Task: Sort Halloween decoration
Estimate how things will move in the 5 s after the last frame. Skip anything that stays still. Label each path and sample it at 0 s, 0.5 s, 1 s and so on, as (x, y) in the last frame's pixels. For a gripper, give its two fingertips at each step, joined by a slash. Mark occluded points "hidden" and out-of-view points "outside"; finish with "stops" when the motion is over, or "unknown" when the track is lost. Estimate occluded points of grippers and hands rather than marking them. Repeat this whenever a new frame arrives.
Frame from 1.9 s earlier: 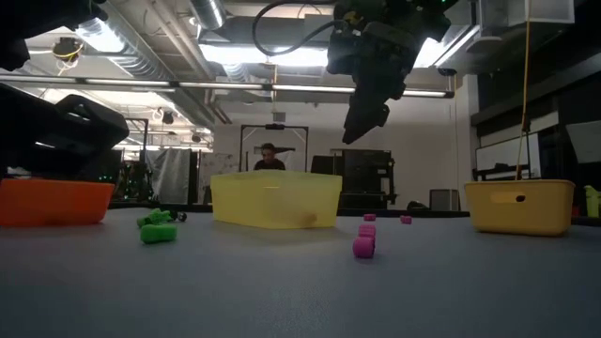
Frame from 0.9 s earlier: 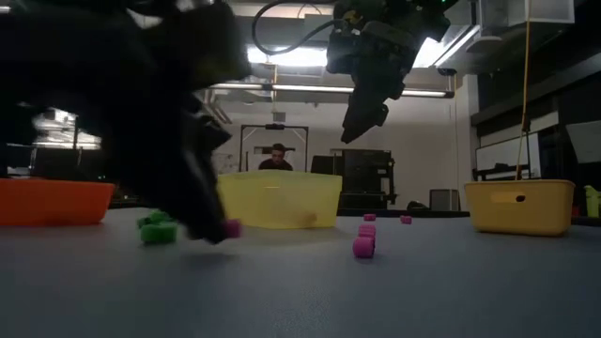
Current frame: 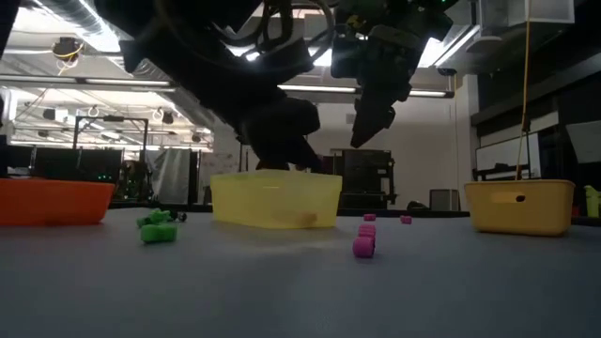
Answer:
robot's left gripper: (314, 160)/(317, 162) (314, 147)/(317, 148) (312, 150)/(316, 152) (313, 151)/(318, 153) (310, 150)/(321, 154) (310, 150)/(321, 154) (311, 95)/(321, 96) (281, 56)/(287, 55) (276, 57)/(281, 56) (271, 64)/(277, 63) (272, 65)/(277, 64)
robot's right gripper: (355, 133)/(354, 146) (355, 133)/(353, 146) (355, 133)/(353, 146) (355, 133)/(353, 146) (355, 133)/(353, 146) (355, 133)/(353, 146) (354, 140)/(353, 150) (355, 154)/(357, 159) (352, 160)/(351, 160) (364, 204)/(358, 200) (369, 213)/(363, 208)

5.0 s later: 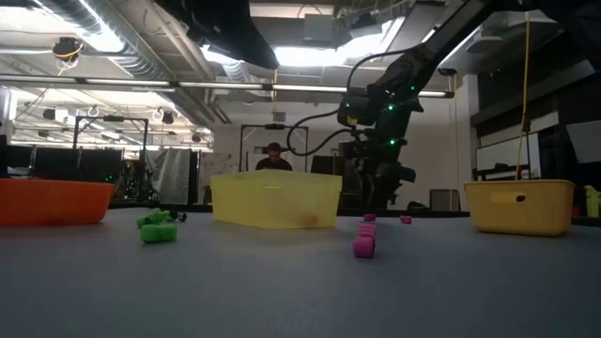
pink bone-shaped toy: (369, 217) (371, 217) (372, 218) (374, 218) (357, 184) (320, 159) (296, 146) hidden hidden hidden hidden
robot's left gripper: (272, 65)/(277, 64) (272, 65)/(277, 64) (272, 65)/(277, 64) (272, 65)/(277, 64) (272, 65)/(277, 64) (265, 67)/(271, 68) (234, 116)/(239, 117) (170, 159)/(172, 161) (170, 168)/(169, 169) (170, 201)/(169, 202) (167, 220)/(166, 220)
robot's right gripper: (369, 213)/(363, 208) (374, 225)/(366, 220) (373, 226)/(371, 224) (377, 219)/(375, 217) (357, 186)/(356, 186) (322, 160)/(321, 162) (293, 148)/(292, 148) stops

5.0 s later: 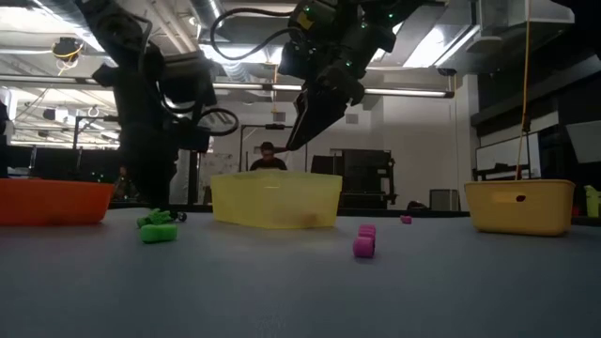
small black toy: (176, 216) (176, 216) (176, 216) (204, 185) (232, 155) (262, 124) (291, 97) (295, 88) (295, 88) (298, 90) (315, 95)
robot's left gripper: (167, 220)/(166, 220) (167, 222)/(166, 223) (166, 223)/(166, 223) (186, 202)/(186, 202) (197, 174)/(197, 174) (257, 130)/(257, 129) (289, 100)/(289, 100) (297, 89)/(297, 88) stops
robot's right gripper: (293, 147)/(289, 148) (293, 147)/(289, 148) (293, 147)/(289, 148) (300, 138)/(296, 141) (339, 82)/(330, 88) (310, 86)/(304, 95) (306, 76)/(300, 88) (306, 76)/(300, 88) (306, 77)/(300, 87) (303, 81)/(302, 83) (314, 91)/(313, 94)

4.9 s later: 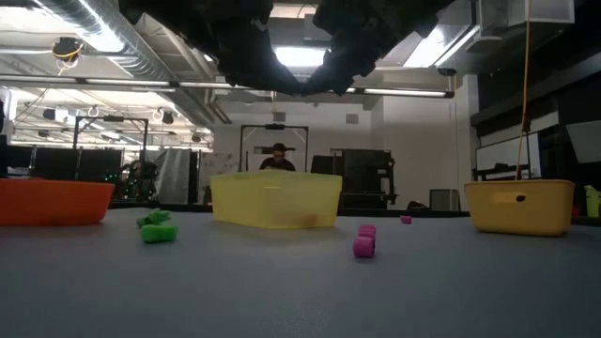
small black toy: (301, 91) (371, 109) (440, 127) (510, 145) (505, 182) hidden hidden hidden hidden hidden hidden
robot's left gripper: (296, 90)/(299, 87) (294, 93)/(297, 89) (294, 93)/(297, 89) (294, 93)/(297, 89) (294, 93)/(297, 89) (294, 93)/(297, 89) (292, 95)/(295, 90) (274, 89)/(271, 83) (246, 65)/(234, 55) (239, 63)/(225, 53) (239, 63)/(225, 53)
robot's right gripper: (307, 85)/(305, 89) (405, 119)/(402, 121) (493, 127)/(490, 129) (516, 134)/(511, 137) (518, 133)/(506, 140) (506, 135)/(493, 143) (418, 91)/(401, 110) (411, 67)/(373, 84) (390, 166)/(339, 165) (392, 253)/(341, 243) (373, 251)/(360, 249)

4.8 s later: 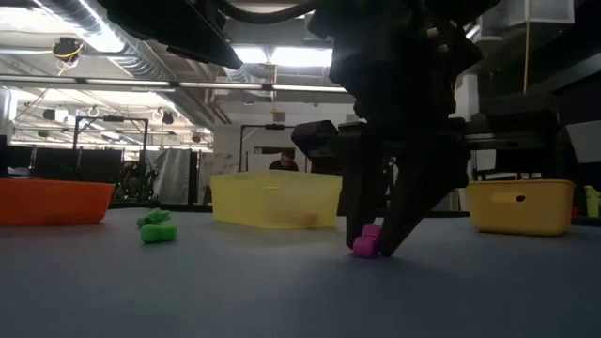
pink bone-shaped toy: (368, 241) (362, 241) (341, 208) (320, 175) (301, 157) (285, 161) hidden hidden hidden hidden hidden
robot's left gripper: (239, 63)/(225, 53) (239, 63)/(225, 53) (239, 64)/(225, 54) (238, 65)/(224, 55) (237, 67)/(223, 57) (217, 93)/(207, 81) (184, 120)/(176, 107) (170, 155)/(168, 149) (169, 191)/(175, 190) (157, 213)/(163, 214) (156, 216)/(161, 216)
robot's right gripper: (381, 252)/(353, 247) (370, 250)/(358, 247) (330, 190)/(322, 188) (319, 153)/(315, 150) (304, 159)/(301, 156) (297, 159)/(289, 149) (299, 160)/(289, 149) (299, 160)/(289, 148) (297, 162)/(285, 152) stops

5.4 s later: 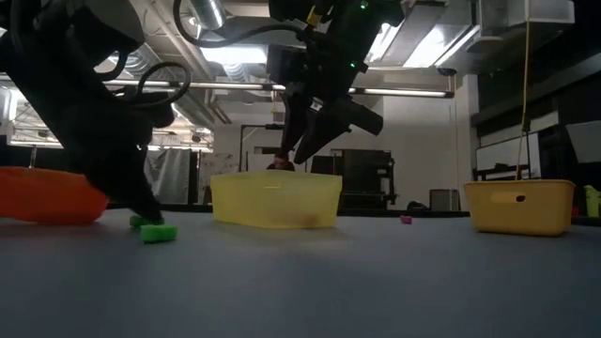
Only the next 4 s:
green toy: (147, 223) (147, 223) (147, 223) (148, 223) (151, 221) (166, 197) (134, 158) (85, 146) (58, 164)
robot's left gripper: (153, 219)/(156, 220) (147, 224)/(148, 225) (148, 225)/(149, 225) (149, 227)/(149, 227) (150, 226)/(150, 226) (173, 199)/(173, 198) (138, 160)/(136, 159) (75, 143)/(75, 144) (50, 163)/(49, 165)

